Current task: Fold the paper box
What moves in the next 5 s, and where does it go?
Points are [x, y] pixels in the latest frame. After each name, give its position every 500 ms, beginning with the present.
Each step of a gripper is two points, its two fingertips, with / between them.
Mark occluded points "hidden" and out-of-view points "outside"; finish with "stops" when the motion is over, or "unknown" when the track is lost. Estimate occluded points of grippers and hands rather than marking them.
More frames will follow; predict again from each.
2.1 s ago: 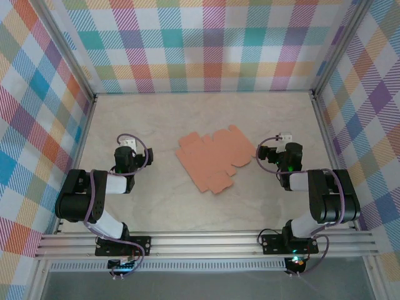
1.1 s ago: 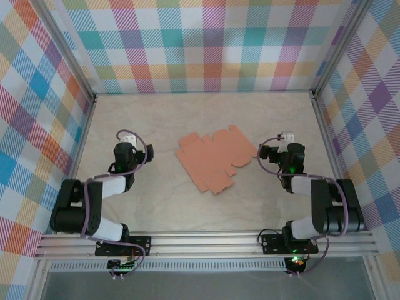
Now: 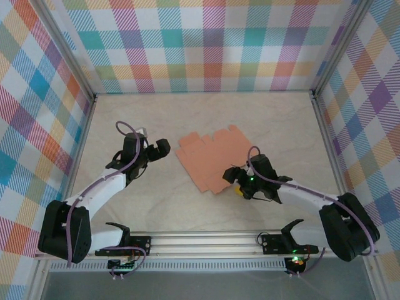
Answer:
salmon-pink paper box blank: [214, 157] [212, 156] [204, 156] [195, 157] [187, 158] [187, 158] [187, 157] [187, 156] [189, 149] stops
robot's left gripper: [147, 151]/[166, 144] [147, 152]/[166, 145] [149, 152]/[168, 146] [149, 152]/[169, 147] [155, 144]/[173, 141] [147, 167]/[157, 165] [155, 166]/[156, 166] [161, 169]/[161, 169] [177, 168]/[177, 168] [181, 168]/[181, 168] [182, 168]/[182, 168]
robot's right gripper: [224, 177]/[234, 188] [222, 181]/[223, 183] [225, 170]/[225, 170] [220, 163]/[222, 163] [224, 153]/[239, 157] [223, 161]/[236, 168] [224, 159]/[236, 166] [224, 159]/[237, 168] [222, 161]/[232, 174] [209, 166]/[213, 173] [207, 167]/[207, 168]

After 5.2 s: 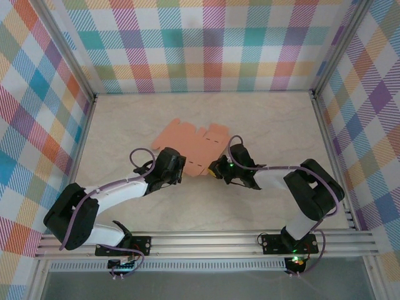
salmon-pink paper box blank: [191, 147] [200, 148] [197, 157] [195, 164] [195, 166] [196, 165] [196, 165] [195, 165] [201, 168] [206, 169] [210, 161]
robot's left gripper: [182, 172]/[184, 161] [155, 166]/[171, 151] [150, 157]/[171, 150] [157, 157]/[179, 153] [174, 154]/[188, 149] [180, 169]/[187, 166] [180, 170]/[188, 167] [180, 170]/[187, 167] [172, 159]/[190, 153] [183, 136]/[197, 129] [179, 135]/[193, 127]
robot's right gripper: [208, 169]/[208, 169] [228, 160]/[228, 160] [226, 162]/[226, 162] [228, 161]/[233, 160] [233, 138]/[246, 137] [223, 143]/[232, 146] [221, 151]/[223, 152] [224, 152]/[224, 152] [226, 151]/[226, 151] [229, 152]/[229, 152] [231, 144]/[231, 144]

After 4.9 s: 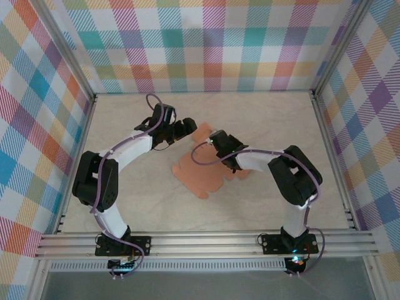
salmon-pink paper box blank: [209, 161] [210, 169] [207, 182] [205, 181] [204, 177] [204, 174] [203, 167] [203, 160] [209, 155] stops
robot's left gripper: [180, 135]/[193, 127] [176, 138]/[193, 129] [184, 131]/[198, 134] [200, 131]/[205, 136] [204, 136]/[205, 137] [209, 138]/[209, 138] [217, 134]/[217, 134] [220, 135]/[222, 135] [194, 124]/[208, 128] [187, 136]/[195, 140] [193, 142]/[195, 143]
robot's right gripper: [231, 143]/[231, 143] [229, 147]/[229, 147] [227, 159]/[227, 159] [225, 156]/[225, 156] [227, 154]/[227, 154] [229, 151]/[229, 151] [228, 146]/[228, 146] [228, 145]/[228, 145] [236, 139]/[236, 139] stops

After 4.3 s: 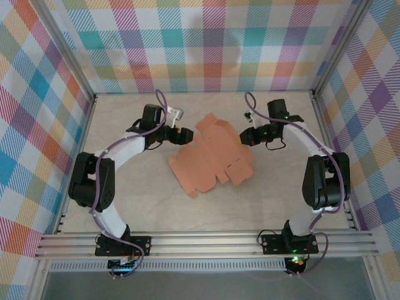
salmon-pink paper box blank: [211, 154] [211, 156] [210, 157] [212, 159] [216, 162] [218, 162] [219, 161] [218, 161] [216, 164] [215, 166] [220, 158]
robot's left gripper: [183, 131]/[194, 135] [192, 142]/[195, 143] [195, 143]/[195, 143] [198, 151]/[198, 151] [204, 156]/[204, 156] [207, 155]/[207, 155] [205, 147]/[214, 157] [178, 129]/[195, 133] [168, 130]/[184, 129] [162, 132]/[179, 128] [160, 133]/[176, 129]
robot's right gripper: [238, 140]/[238, 140] [237, 139]/[237, 139] [237, 140]/[237, 140] [237, 139]/[237, 139] [237, 138]/[237, 138] [237, 137]/[237, 137] [237, 137]/[238, 137] [239, 139]/[239, 139] [234, 144]/[234, 144] [232, 147]/[232, 147] [236, 136]/[236, 136]

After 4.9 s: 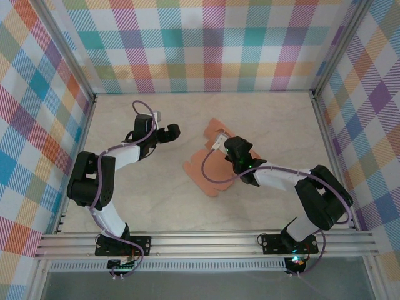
salmon-pink paper box blank: [221, 157] [214, 161] [206, 164] [200, 163] [200, 162] [200, 164] [200, 166] [201, 166] [204, 167] stops
robot's left gripper: [160, 133]/[176, 129] [160, 134]/[177, 130] [151, 136]/[166, 130] [153, 137]/[167, 131] [153, 137]/[167, 130] [152, 139]/[166, 131] [159, 135]/[168, 129] [177, 139]/[182, 137] [175, 146]/[181, 145] [179, 146]/[184, 145] [177, 155]/[183, 156]
robot's right gripper: [236, 140]/[236, 140] [228, 138]/[228, 138] [214, 147]/[214, 147] [205, 146]/[205, 146] [203, 143]/[203, 143] [205, 150]/[205, 150] [205, 150]/[205, 150] [205, 150]/[205, 150] [208, 146]/[208, 146] [205, 148]/[205, 148] [204, 149]/[204, 149]

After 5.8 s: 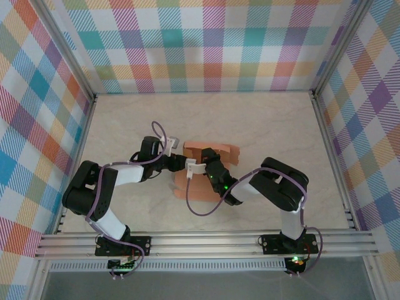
robot's left gripper: [183, 159]/[189, 160] [183, 158]/[188, 160] [182, 157]/[187, 158] [180, 157]/[186, 159] [184, 158]/[189, 159] [185, 156]/[188, 156] [186, 155]/[189, 155] [186, 154]/[190, 154] [187, 154]/[190, 154] [188, 152]/[193, 152] [192, 151]/[192, 151]
robot's right gripper: [204, 148]/[204, 148] [203, 149]/[203, 149] [203, 150]/[203, 150] [203, 150]/[203, 150] [203, 150]/[203, 150] [203, 150]/[203, 150] [204, 152]/[204, 152] [202, 154]/[202, 154] [202, 155]/[202, 155] [202, 155]/[202, 155] [202, 159]/[202, 159]

